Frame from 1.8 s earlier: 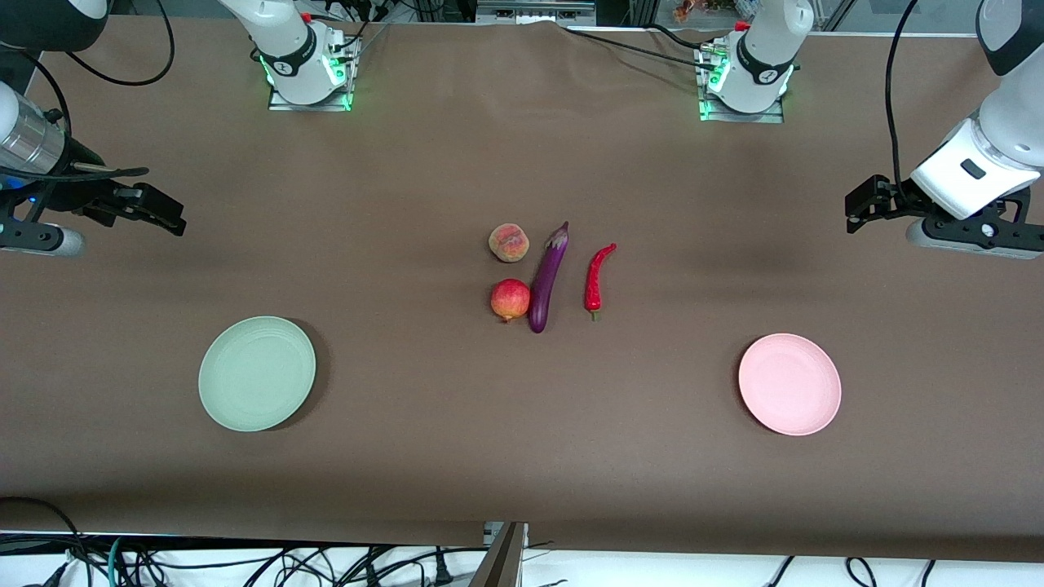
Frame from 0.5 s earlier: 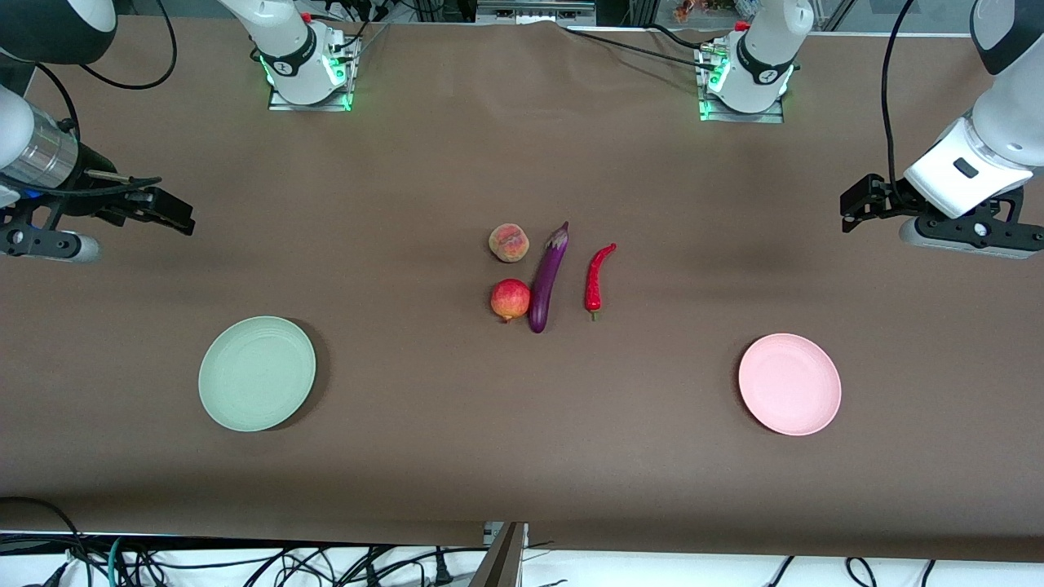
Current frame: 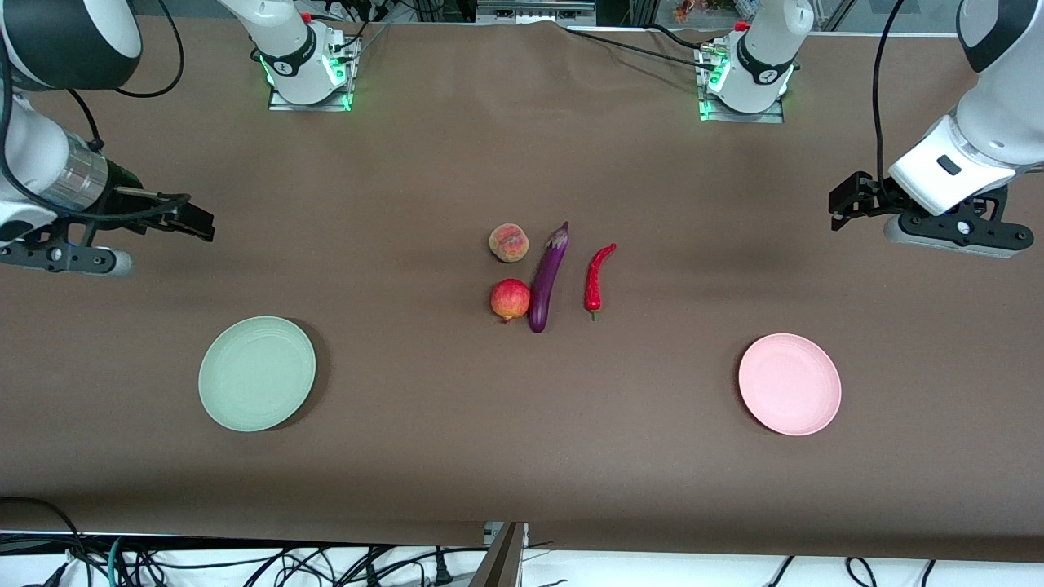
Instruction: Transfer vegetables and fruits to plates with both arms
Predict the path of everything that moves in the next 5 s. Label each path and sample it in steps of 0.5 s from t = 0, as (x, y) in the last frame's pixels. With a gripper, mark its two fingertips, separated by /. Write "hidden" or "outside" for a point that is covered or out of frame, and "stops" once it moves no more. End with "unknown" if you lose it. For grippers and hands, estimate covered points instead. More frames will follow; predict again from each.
peach: (509, 243) (509, 243) (509, 243) (509, 243) (509, 243) (509, 243) (509, 243) (459, 257) (367, 282) (282, 312) (233, 353)
red chili pepper: (595, 279) (595, 279) (595, 279) hidden hidden hidden hidden hidden hidden hidden (772, 377)
robot's left gripper: (835, 225)/(902, 235) (774, 209)/(834, 225) (644, 251)/(692, 261) (591, 276)/(633, 281) (580, 281)/(612, 283) (607, 298)/(617, 298) (701, 321)/(712, 322) (790, 356)/(801, 360) (765, 374)/(776, 379) (755, 373)/(786, 386) (680, 326)/(727, 343)
robot's right gripper: (147, 229)/(208, 236) (175, 234)/(234, 239) (305, 245)/(356, 251) (406, 242)/(450, 254) (459, 230)/(499, 246) (480, 233)/(518, 249) (490, 238)/(526, 254) (495, 236)/(528, 250) (421, 256)/(461, 265) (240, 320)/(281, 316) (213, 356)/(254, 350)

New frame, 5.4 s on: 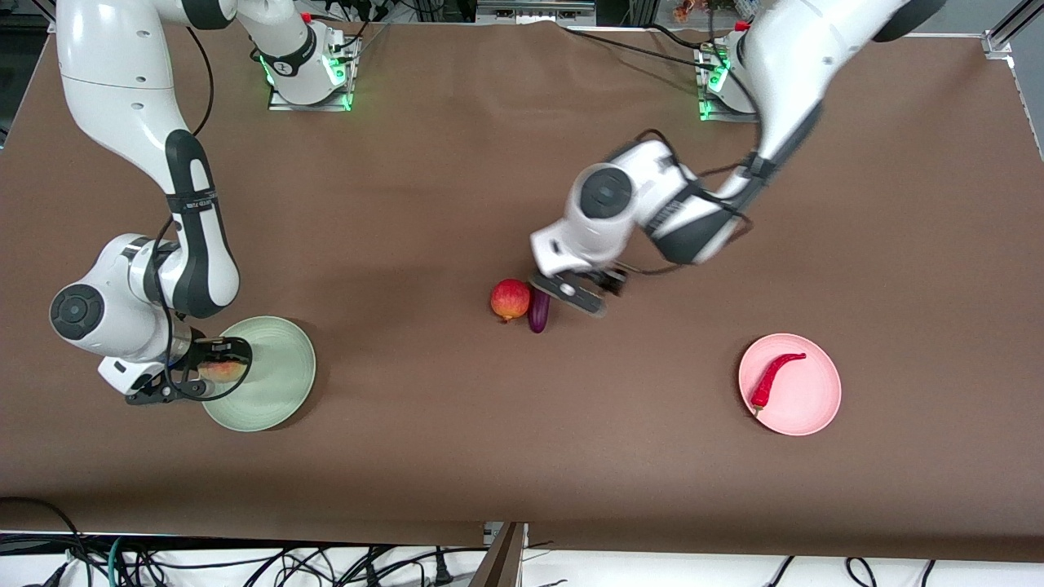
red pomegranate: (511, 300) (511, 300) (511, 299) (512, 298) (512, 300) (513, 302) (500, 307) (386, 335) (342, 344) (298, 352) (273, 358)
purple eggplant: (546, 280) (546, 280) (555, 290) (615, 326) (699, 357) (771, 379) (802, 392) (794, 381) stops
robot's left gripper: (561, 269)/(602, 289) (530, 247)/(566, 266) (545, 263)/(562, 271) (609, 309)/(625, 311) (690, 324)/(707, 326) (774, 344)/(792, 350) (808, 362)/(825, 370) (793, 358)/(808, 366) (791, 353)/(825, 373) (831, 358)/(880, 383) (865, 315)/(926, 341)
robot's right gripper: (200, 366)/(242, 361) (194, 384)/(244, 376) (291, 364)/(338, 366) (407, 324)/(451, 335) (488, 304)/(529, 317) (492, 301)/(532, 313) (493, 309)/(526, 318) (353, 346)/(391, 350) (253, 360)/(290, 357) (252, 365)/(288, 362) (214, 368)/(263, 363)

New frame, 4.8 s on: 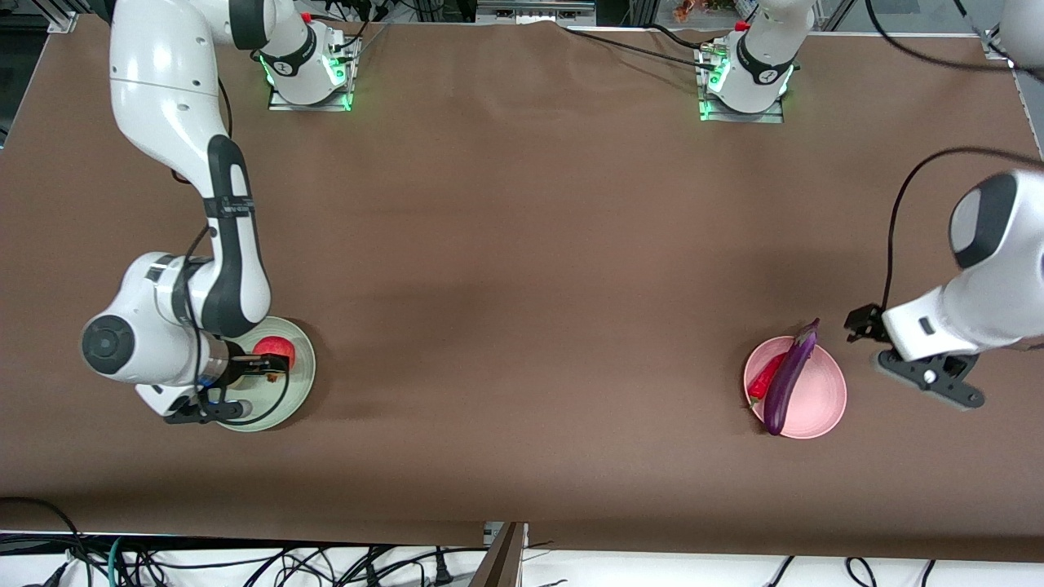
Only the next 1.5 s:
robot's left gripper: (853, 338)/(909, 363) (874, 290)/(940, 313) (900, 263)/(969, 276) (861, 240)/(928, 240)
robot's right gripper: (238, 372)/(283, 368) (172, 346)/(225, 340) (103, 288)/(166, 279) (100, 232)/(165, 217)

